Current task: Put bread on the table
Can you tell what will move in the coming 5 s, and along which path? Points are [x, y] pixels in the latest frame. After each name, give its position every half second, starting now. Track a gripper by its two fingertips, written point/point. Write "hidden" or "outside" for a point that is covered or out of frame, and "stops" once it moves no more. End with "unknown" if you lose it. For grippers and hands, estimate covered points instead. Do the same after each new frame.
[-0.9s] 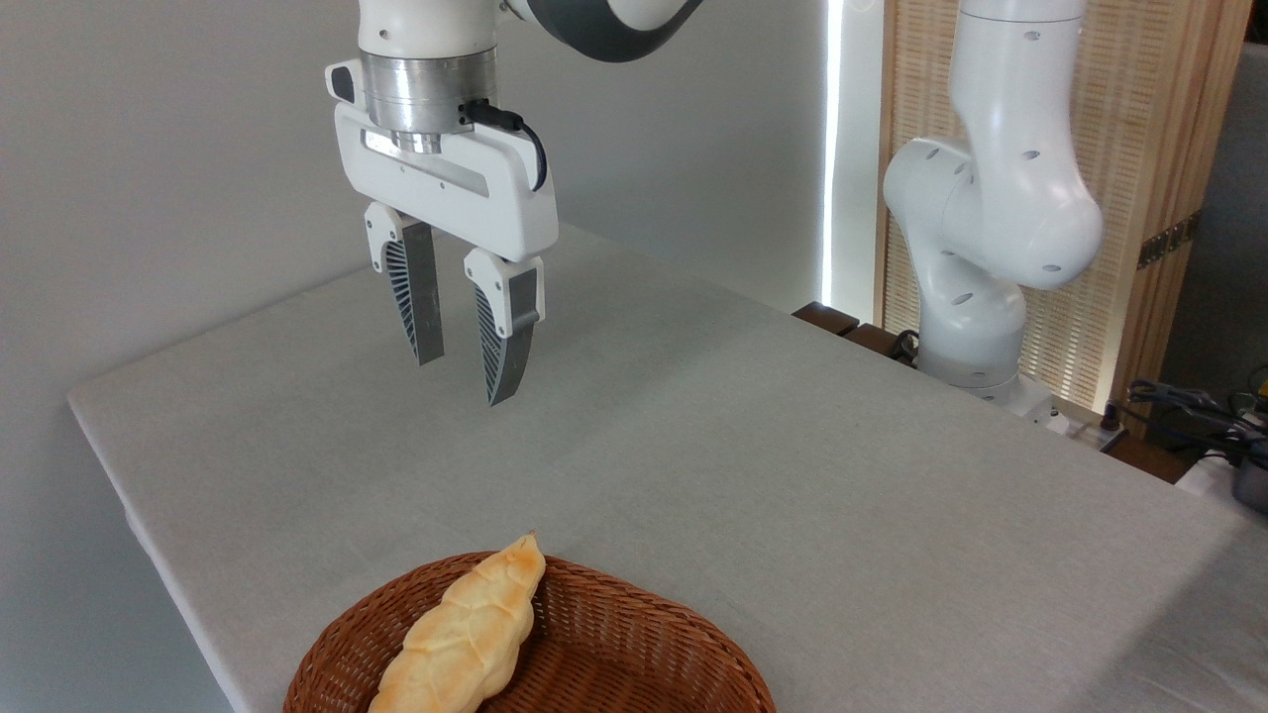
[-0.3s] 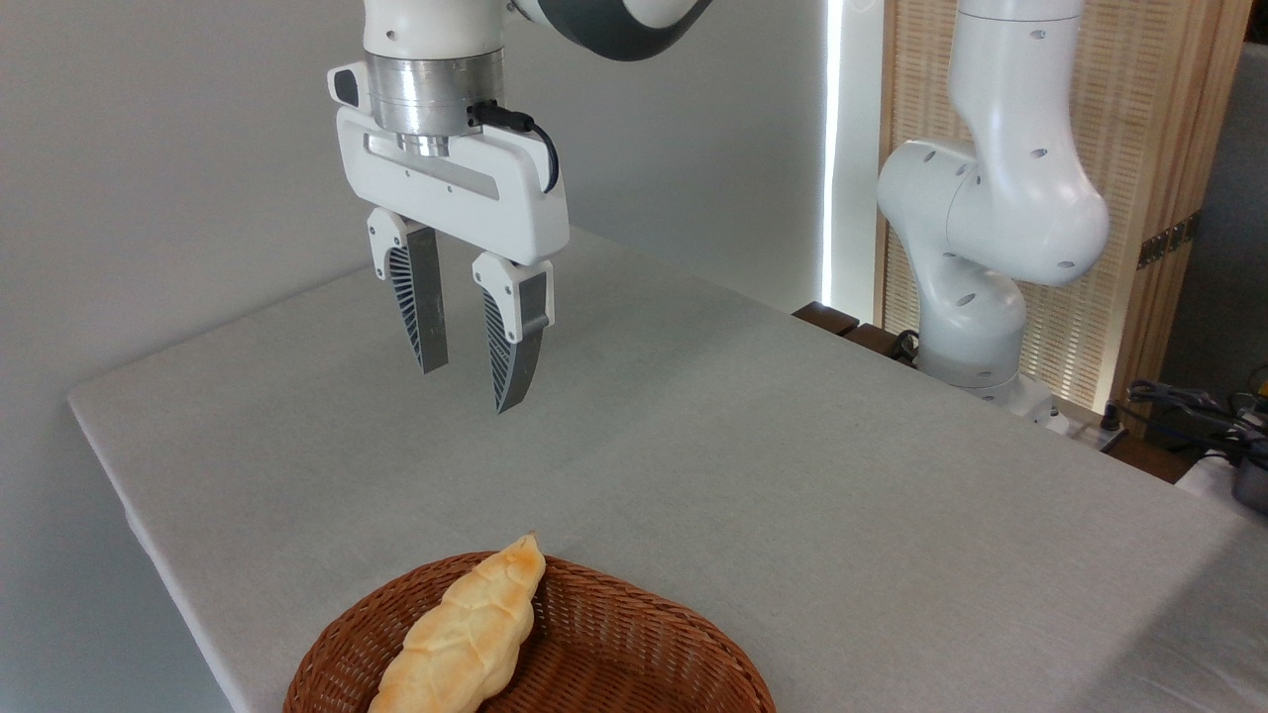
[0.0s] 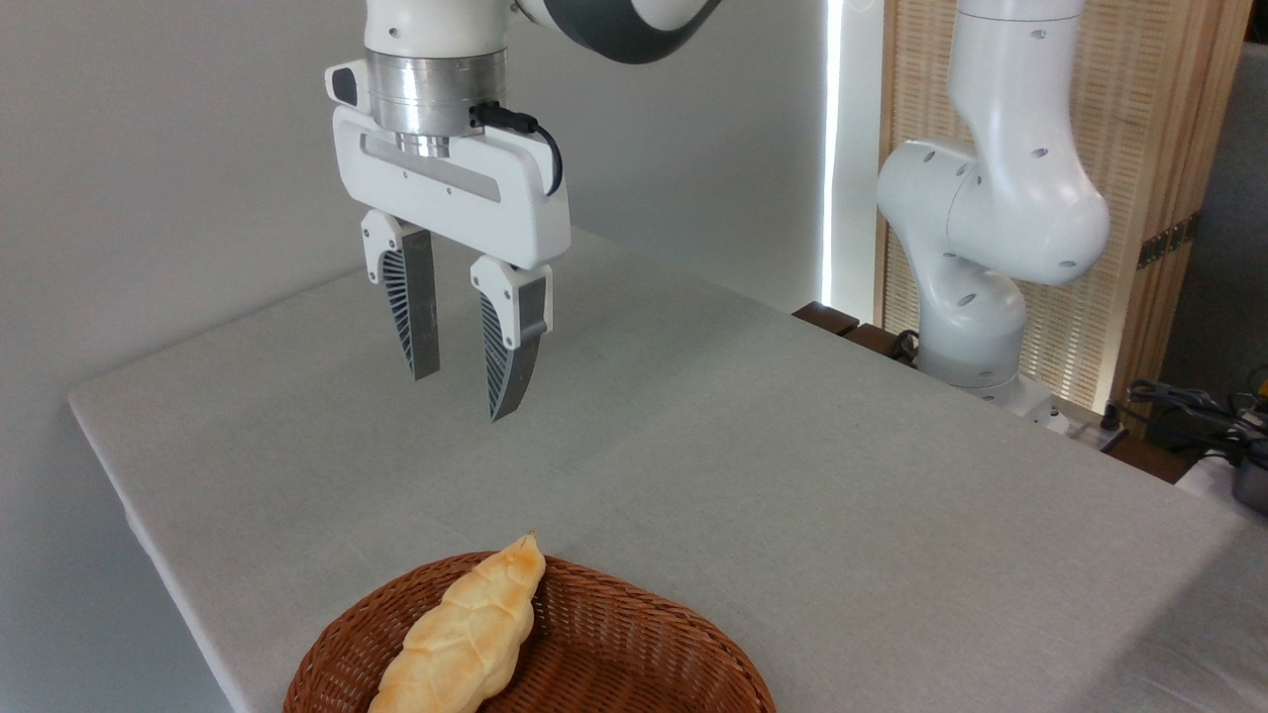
braided bread loaf: [458, 646] [458, 646] [458, 646] [457, 646] [455, 646] [452, 646] [450, 648] [448, 650] [455, 525] [473, 427] [530, 435]
robot gripper: [424, 376]/[499, 418] [376, 483]/[472, 533] [378, 568]/[475, 624] [409, 627]/[500, 674] [413, 637]/[500, 684] [408, 632]/[491, 679] [414, 634]/[485, 677] [424, 638]/[475, 669] [433, 509]/[480, 536] [446, 402]/[491, 428] [474, 385]/[528, 418]

